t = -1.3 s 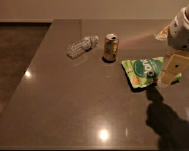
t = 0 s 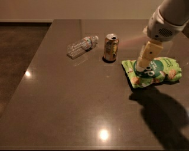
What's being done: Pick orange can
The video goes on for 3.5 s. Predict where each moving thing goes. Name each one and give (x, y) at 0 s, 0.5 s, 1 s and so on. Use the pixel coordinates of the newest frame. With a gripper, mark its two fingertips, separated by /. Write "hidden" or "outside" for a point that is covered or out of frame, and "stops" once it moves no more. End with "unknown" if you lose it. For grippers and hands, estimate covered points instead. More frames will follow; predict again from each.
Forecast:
orange can: (111, 48) (111, 48) (111, 48) (111, 48) (111, 48) (110, 48) (107, 45) (105, 39)
robot gripper: (140, 69)/(144, 32) (128, 63)/(137, 31) (118, 59)/(130, 32) (111, 59)/(123, 34) (106, 57)/(117, 36) (104, 52)/(111, 39) (102, 46)/(107, 38) (100, 39)/(105, 31)

